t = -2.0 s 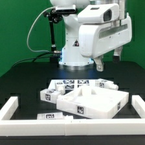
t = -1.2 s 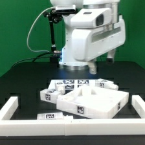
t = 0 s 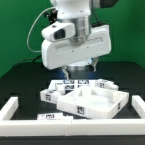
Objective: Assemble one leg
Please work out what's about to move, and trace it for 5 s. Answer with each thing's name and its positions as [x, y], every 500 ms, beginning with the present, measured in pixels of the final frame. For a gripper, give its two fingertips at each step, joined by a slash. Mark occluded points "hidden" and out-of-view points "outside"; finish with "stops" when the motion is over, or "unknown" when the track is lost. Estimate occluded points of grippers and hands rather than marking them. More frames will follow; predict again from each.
white square tabletop: [93, 101] [93, 101] [93, 101] [93, 101] [93, 101] [94, 101] [96, 102] [99, 102] [102, 103] [106, 105] [109, 106]
gripper: [69, 78]/[89, 72] [66, 78]/[87, 73] [64, 81]/[85, 78] [65, 84]/[85, 84] [65, 86]/[85, 85] [68, 94]/[85, 97] [74, 97]/[85, 98] [78, 97]/[80, 98] [78, 100]/[80, 100] [77, 102]/[79, 102] [79, 105]/[81, 105]

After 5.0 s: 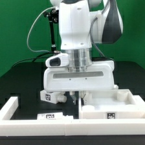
white square tabletop: [109, 106] [112, 111] stops
gripper: [79, 105]/[81, 105] [79, 110]/[81, 110] [74, 110]/[88, 110] [76, 84]/[99, 83] [82, 85]/[104, 84] [94, 79]/[115, 78] [97, 75]/[116, 73] [99, 74]/[115, 72] [102, 78]/[112, 76] [107, 88]/[117, 84] [108, 87]/[114, 85]

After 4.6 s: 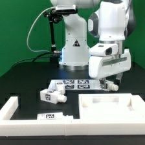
white table leg: [106, 85] [103, 85] [99, 85] [96, 86] [96, 88] [100, 88] stops
gripper: [106, 88]/[117, 85] [108, 87]/[114, 85] [103, 85]/[104, 82] [103, 87]/[100, 85] [103, 89]/[97, 86] [108, 88]/[101, 85] [108, 88]/[98, 85] [106, 79]/[91, 73] [105, 80]/[96, 72] [103, 80]/[101, 73] [94, 77]/[106, 73]

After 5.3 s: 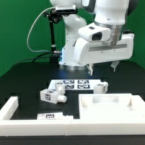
white table leg: [101, 88] [101, 88] [101, 88] [101, 88] [101, 88] [101, 88] [101, 88] [101, 86] [105, 73] [105, 69] [111, 69]
gripper: [93, 75]/[110, 72] [92, 74]/[111, 75] [93, 75]/[112, 77] [88, 76]/[107, 77] [88, 80]/[107, 81] [90, 85]/[107, 87] [90, 87]/[107, 89] [95, 87]/[102, 88] [100, 66]/[109, 66] [101, 67]/[110, 66] [110, 59]/[121, 57]

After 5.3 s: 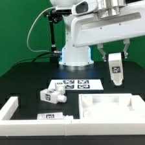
white table leg: [116, 69] [123, 76] [131, 83] [136, 88] [138, 95] [138, 97] [138, 97] [137, 98] [137, 102] stops
gripper: [110, 60]/[121, 59] [130, 61]/[142, 59] [126, 67]/[138, 66] [130, 77]/[141, 76] [131, 84]/[142, 83] [133, 85]/[144, 84] [130, 85]/[142, 85] [130, 86]/[141, 85] [130, 90]/[141, 89] [128, 91]/[144, 90] [126, 90]/outside

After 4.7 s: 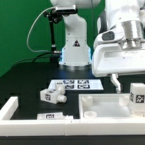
gripper: [124, 92]/outside [124, 91]/outside [131, 91]/outside [132, 91]/[144, 91] [132, 90]/[139, 93] [130, 90]/outside [129, 91]/outside [131, 95]/outside [134, 93]/outside [138, 92]/outside [133, 92]/outside

